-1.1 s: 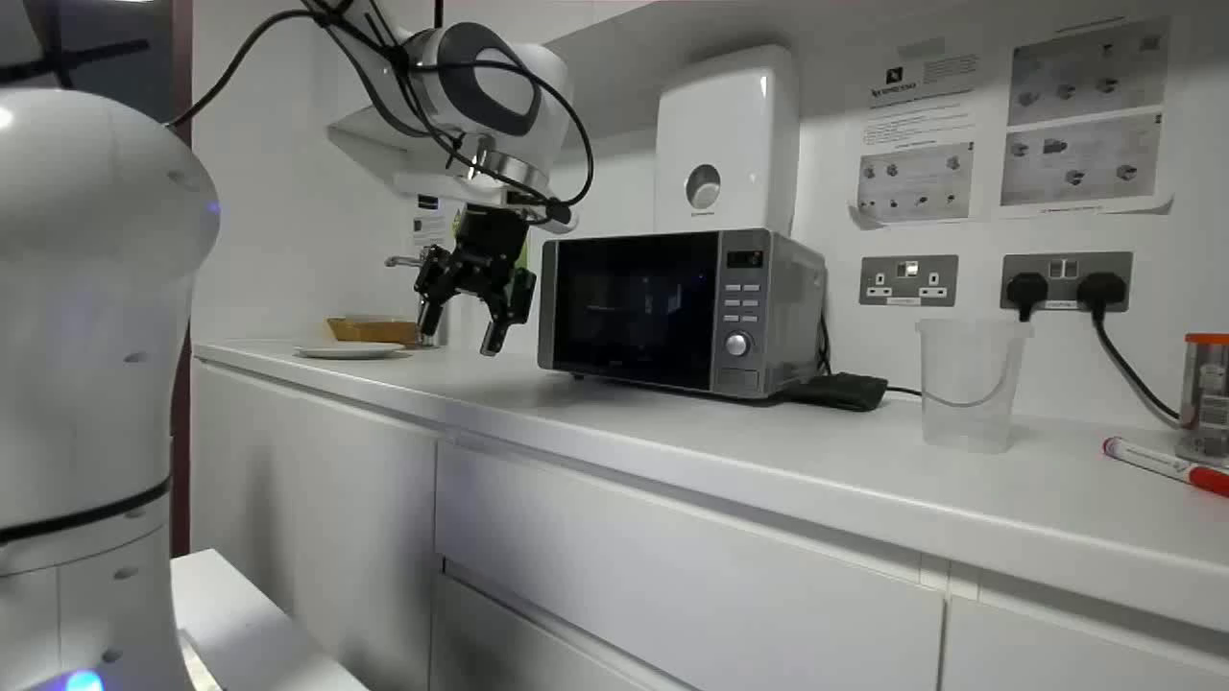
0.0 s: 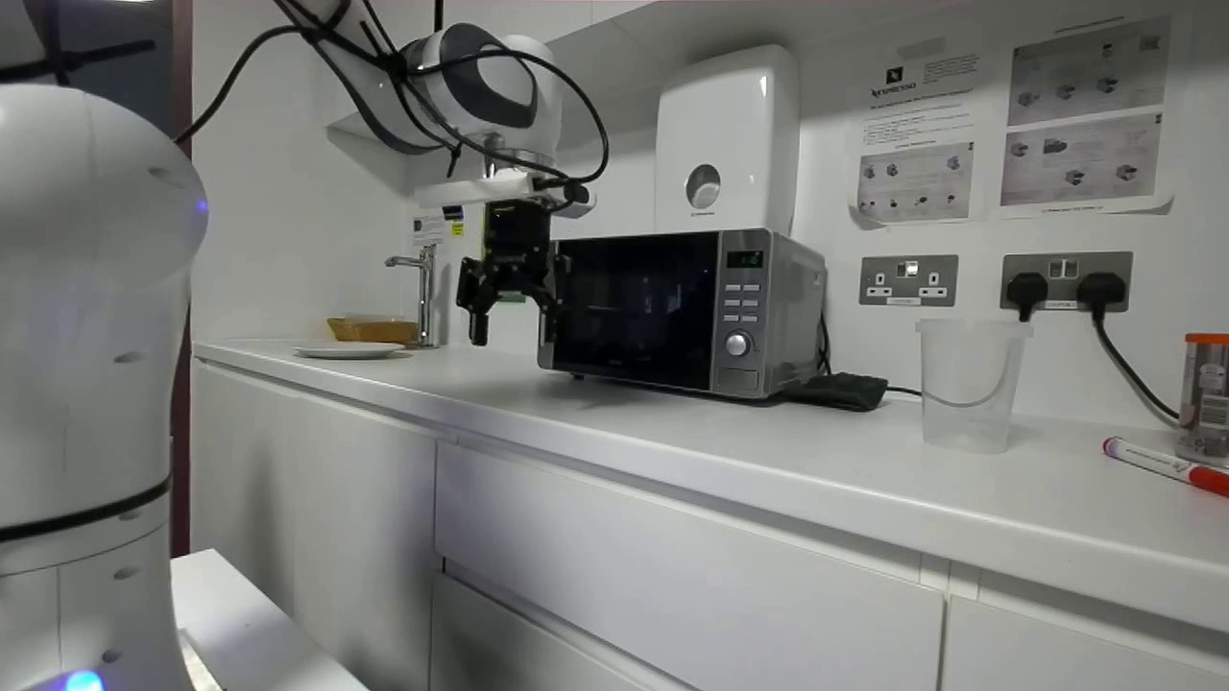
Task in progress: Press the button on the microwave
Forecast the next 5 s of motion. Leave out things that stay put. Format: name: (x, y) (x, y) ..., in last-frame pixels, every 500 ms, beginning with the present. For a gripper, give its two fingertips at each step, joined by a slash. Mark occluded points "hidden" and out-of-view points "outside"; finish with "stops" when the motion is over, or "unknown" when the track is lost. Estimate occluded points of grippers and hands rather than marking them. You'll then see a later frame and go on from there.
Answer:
gripper: (545, 349)/(482, 347) (623, 327)/(559, 353) (671, 280)/(618, 335) (656, 280)/(609, 336) (638, 299)/(588, 346) (638, 300)/(588, 347) (658, 294)/(612, 345) (679, 303)/(652, 342) (669, 329)/(665, 333) (673, 313)/(673, 313) (686, 299)/(685, 299)

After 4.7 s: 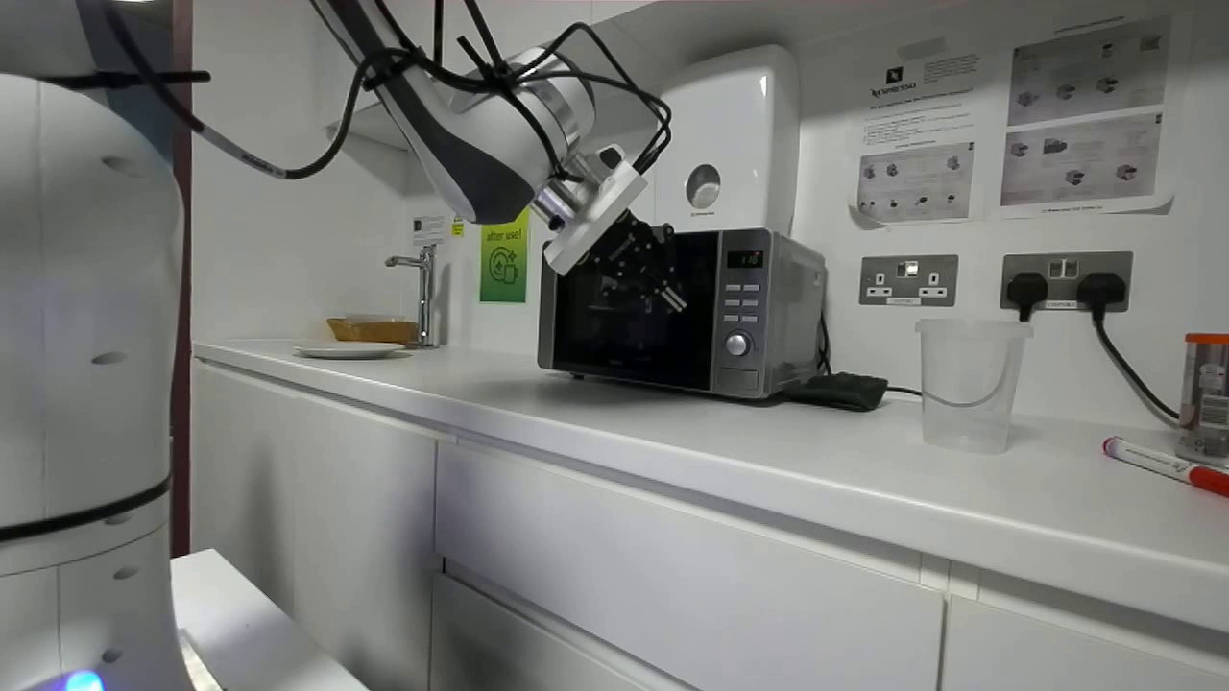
gripper: (679, 307)/(679, 307) (695, 289)/(694, 289) (711, 281)/(710, 282) (722, 280)/(722, 280) (731, 283)/(731, 283) (733, 288)/(733, 289) (734, 289)/(734, 289) (734, 289)/(734, 289) (730, 293)/(730, 293) (707, 317)/(707, 317) (656, 341)/(656, 342)

